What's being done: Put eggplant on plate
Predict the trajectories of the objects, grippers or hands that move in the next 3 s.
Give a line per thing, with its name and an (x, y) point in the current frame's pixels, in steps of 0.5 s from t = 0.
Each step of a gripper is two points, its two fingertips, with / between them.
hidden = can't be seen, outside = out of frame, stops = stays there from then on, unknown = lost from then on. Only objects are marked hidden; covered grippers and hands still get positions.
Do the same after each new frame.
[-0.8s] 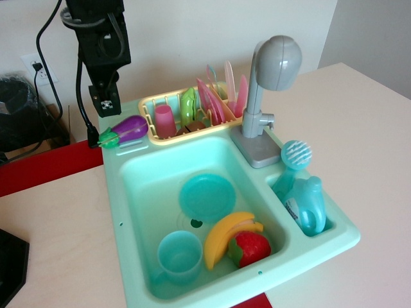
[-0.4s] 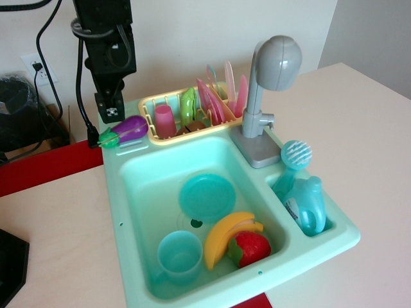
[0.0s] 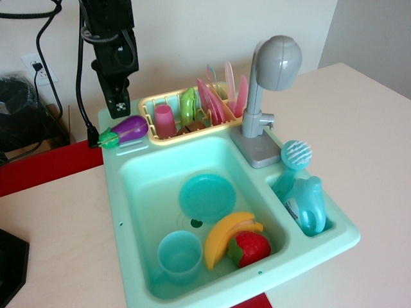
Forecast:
purple toy eggplant: (125, 131) (126, 132) (136, 139) (159, 153) (183, 166) (193, 182) (193, 196)
black robot gripper: (122, 117)/(118, 104) (135, 133)/(128, 116) (153, 151)/(144, 130) (179, 171)/(171, 147) (207, 186)/(196, 163) (216, 203)/(206, 180) (216, 214)/(204, 191)

